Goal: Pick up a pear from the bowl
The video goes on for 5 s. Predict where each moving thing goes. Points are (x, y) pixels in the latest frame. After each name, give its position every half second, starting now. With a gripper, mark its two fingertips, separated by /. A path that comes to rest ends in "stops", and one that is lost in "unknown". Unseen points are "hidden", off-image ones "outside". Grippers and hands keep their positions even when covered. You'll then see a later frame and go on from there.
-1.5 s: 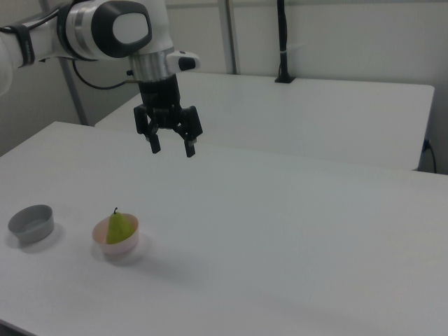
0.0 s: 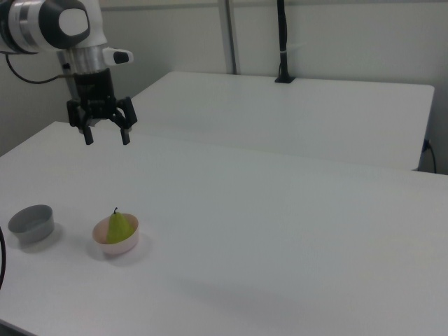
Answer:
green pear: (120, 230) (120, 230) (120, 230) (118, 230) (116, 230) (114, 216) (140, 194) (167, 172) (177, 188) (186, 204) (194, 218)
gripper: (127, 143)/(93, 143) (120, 193)/(86, 194) (132, 222)/(99, 224) (132, 228)/(104, 230) (129, 232)/(106, 235) (127, 216)/(104, 219) (119, 176)/(93, 178) (180, 173)/(156, 172) (205, 201)/(182, 200) (203, 219)/(181, 220) (214, 197)/(184, 200)

